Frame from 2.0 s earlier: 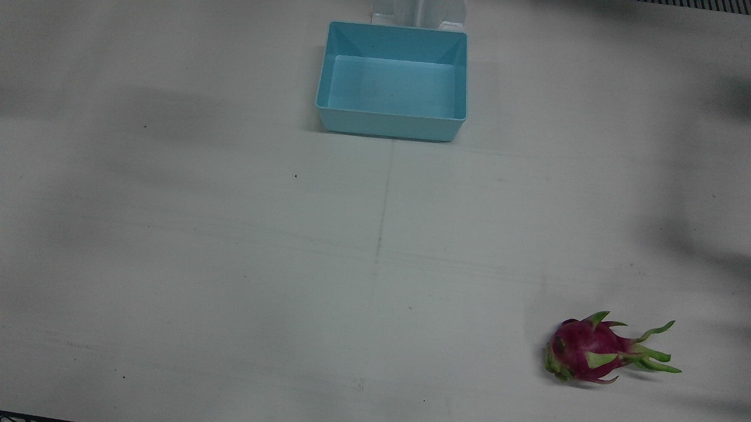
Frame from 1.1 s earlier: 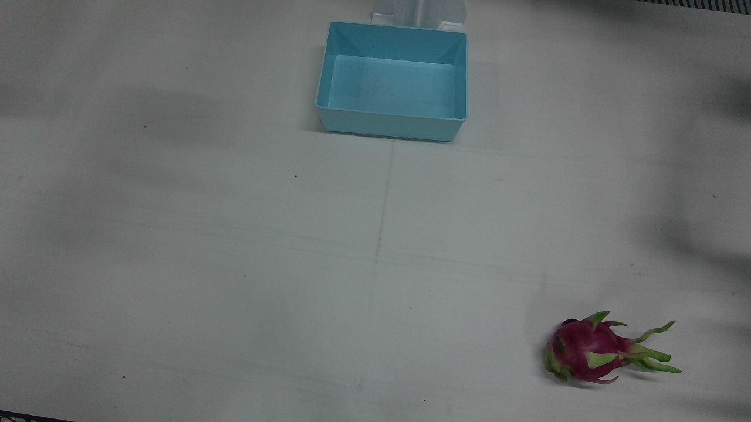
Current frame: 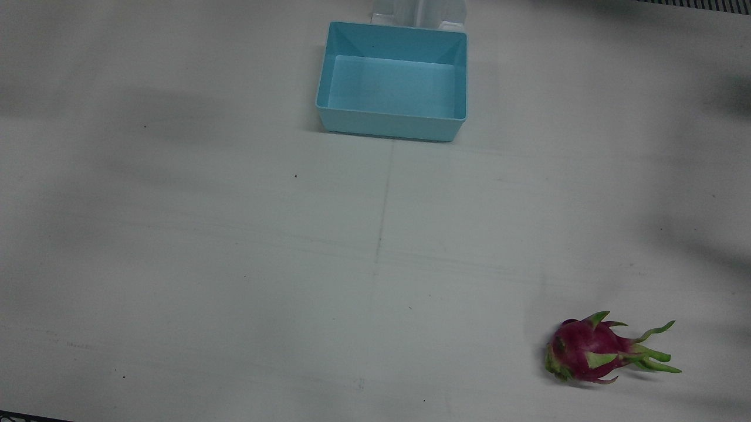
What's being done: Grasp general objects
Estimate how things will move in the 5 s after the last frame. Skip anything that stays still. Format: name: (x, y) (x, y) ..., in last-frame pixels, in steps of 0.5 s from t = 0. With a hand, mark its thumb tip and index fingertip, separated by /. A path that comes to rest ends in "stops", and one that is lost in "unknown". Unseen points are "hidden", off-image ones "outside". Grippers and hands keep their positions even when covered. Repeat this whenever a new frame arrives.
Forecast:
white robot hand: outside outside outside outside (578, 250)/(570, 363) (584, 275)/(568, 365) (579, 287)/(555, 362) (565, 284)/(538, 355) (566, 292)/(541, 365) (569, 301)/(548, 379) (572, 308)/(553, 388)

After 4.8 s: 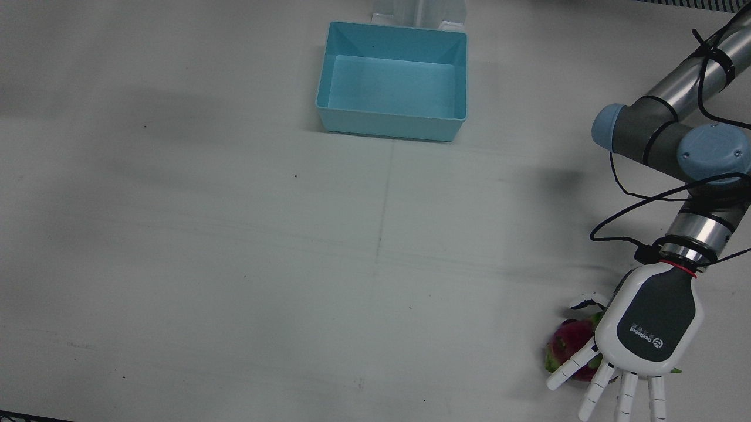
pink dragon fruit: (596, 351) (596, 351) (596, 350) (600, 346) (604, 342) (608, 338) (571, 301) (528, 254) (497, 199) (465, 143) (446, 92)
white robot hand: (570, 306)/(552, 386) (573, 311)/(554, 390) (572, 312)/(557, 387) (572, 311)/(563, 381) (573, 311)/(569, 376) (574, 311)/(575, 370) (542, 275)/(533, 330) (508, 228)/(487, 279) (484, 170)/(453, 214) (461, 112)/(419, 149) (445, 62)/(402, 98)

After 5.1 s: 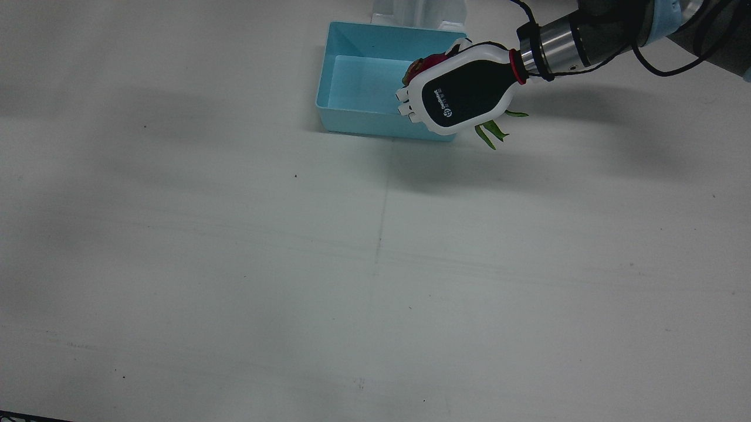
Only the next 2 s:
pink dragon fruit: (444, 86) (439, 58) (427, 64) (413, 78) (402, 89)
white robot hand: (444, 56)/(400, 93) (443, 30)/(397, 67) (433, 24)/(382, 61) (422, 23)/(363, 60) (413, 22)/(349, 59)

